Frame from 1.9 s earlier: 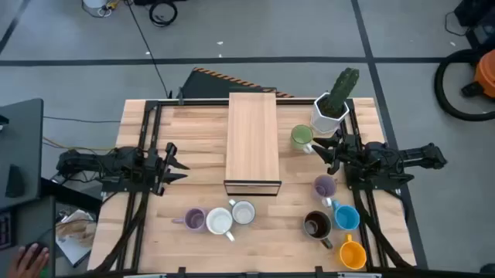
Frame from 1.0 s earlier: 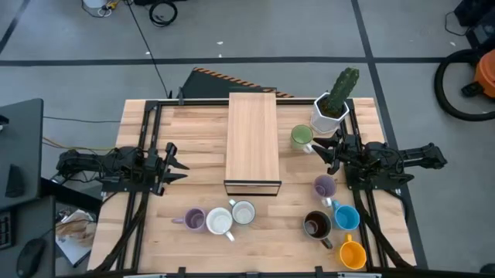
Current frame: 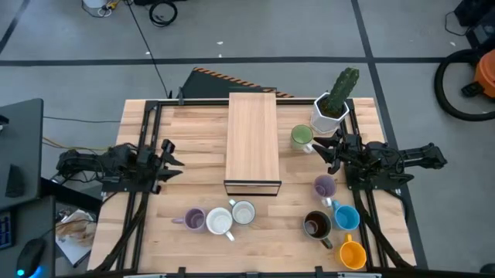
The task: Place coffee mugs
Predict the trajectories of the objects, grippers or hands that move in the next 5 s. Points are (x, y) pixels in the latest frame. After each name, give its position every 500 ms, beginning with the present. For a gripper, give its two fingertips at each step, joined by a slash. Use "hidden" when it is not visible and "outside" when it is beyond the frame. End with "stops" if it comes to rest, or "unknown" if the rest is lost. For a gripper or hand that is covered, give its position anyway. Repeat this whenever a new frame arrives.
robot's left gripper: (184, 165)/(181, 172) (177, 157)/(175, 163) (182, 147)/(181, 154) (187, 146)/(187, 151) (185, 140)/(186, 146) stops
robot's right gripper: (312, 144)/(313, 138) (315, 143)/(315, 137) (305, 139)/(309, 133) (295, 143)/(299, 136) (292, 144)/(296, 138) (293, 141)/(298, 135) (294, 147)/(296, 144) (298, 155)/(298, 154) (302, 159)/(301, 155) (296, 156)/(298, 149) (292, 156)/(295, 150)

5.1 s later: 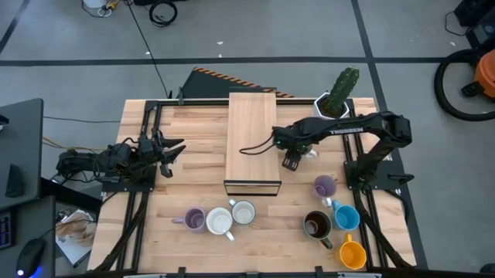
robot's right gripper: (292, 157)/(295, 150) (296, 155)/(296, 154) (296, 141)/(296, 140) (289, 121)/(289, 120) (272, 109)/(273, 107) (271, 106)/(271, 105) (270, 106)/(270, 103) (269, 104)/(270, 98) (266, 102)/(268, 94) (263, 100)/(265, 90) (261, 106)/(263, 96)

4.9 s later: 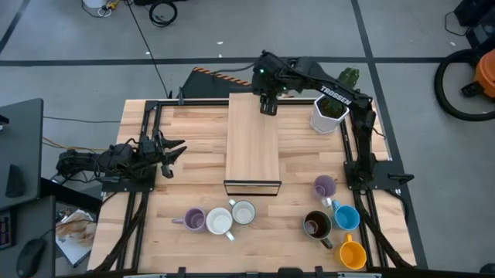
ribbed lavender mug: (194, 220) (194, 220) (194, 220) (194, 220) (194, 220) (194, 220) (194, 220) (194, 220) (194, 219) (192, 217) (190, 210)
robot's left gripper: (185, 141)/(187, 147) (189, 151)/(189, 157) (198, 160)/(198, 166) (198, 197)/(197, 203) (198, 220)/(199, 226) (198, 230)/(200, 236) (196, 229)/(197, 235) (198, 228)/(199, 235) (195, 224)/(197, 230) (194, 220)/(195, 227) (190, 215)/(192, 221)
robot's right gripper: (261, 100)/(263, 90) (256, 130)/(257, 120) (262, 143)/(264, 133) (269, 146)/(271, 136) (272, 154)/(273, 144) (273, 154)/(275, 144) (272, 155)/(274, 145) stops

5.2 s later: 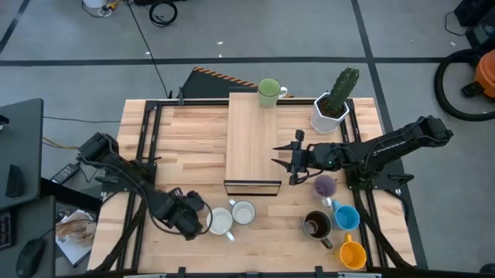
ribbed lavender mug: (189, 205) hidden hidden hidden (217, 109) (229, 98) (233, 98) (237, 99) stops
robot's left gripper: (190, 213)/(192, 218) (193, 210)/(193, 211) (190, 188)/(191, 189) (195, 144)/(195, 146) (215, 113)/(215, 115) (229, 105)/(229, 107) (236, 107)/(236, 108) (236, 107)/(236, 109) (236, 106)/(236, 109) (239, 104)/(238, 109) (241, 101)/(241, 108)
robot's right gripper: (272, 159)/(273, 149) (272, 161)/(274, 151) (273, 158)/(275, 148) (274, 142)/(277, 133) (280, 143)/(283, 134) stops

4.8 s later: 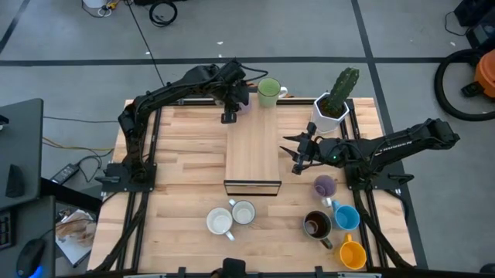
robot's left gripper: (241, 104)/(241, 110) (242, 99)/(242, 107) (242, 93)/(240, 101) (243, 94)/(241, 102) (244, 98)/(242, 104) (244, 96)/(243, 102) (243, 94)/(241, 101) (242, 87)/(240, 99) (241, 112)/(239, 121) (233, 124)/(233, 133) (226, 131)/(227, 140)
robot's right gripper: (280, 146)/(284, 137) (280, 147)/(284, 138) (280, 147)/(283, 138) (280, 147)/(283, 139) (280, 148)/(283, 139) (280, 148)/(283, 139) (280, 148)/(283, 139) (280, 147)/(283, 139) (281, 145)/(284, 136) (282, 133)/(286, 125) (280, 117)/(286, 110)

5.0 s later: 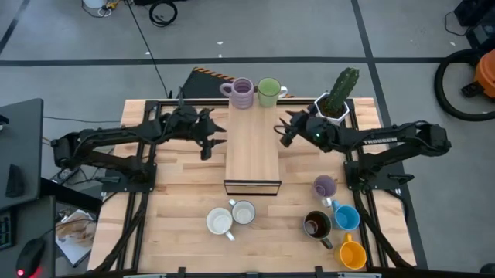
robot's left gripper: (226, 131)/(227, 140) (221, 133)/(222, 142) (218, 136)/(219, 145) (218, 136)/(220, 144) (218, 135)/(220, 144) (218, 135)/(220, 144) (219, 138)/(220, 146) (219, 144)/(220, 151) (220, 148)/(221, 155) stops
robot's right gripper: (280, 117)/(286, 110) (289, 99)/(296, 93) (294, 89)/(301, 84) (291, 89)/(297, 84) (286, 91)/(292, 86) (285, 92)/(291, 87) (281, 121)/(285, 113) (298, 164)/(302, 157) (308, 185)/(315, 177) (312, 191)/(320, 183) (314, 190)/(317, 185)

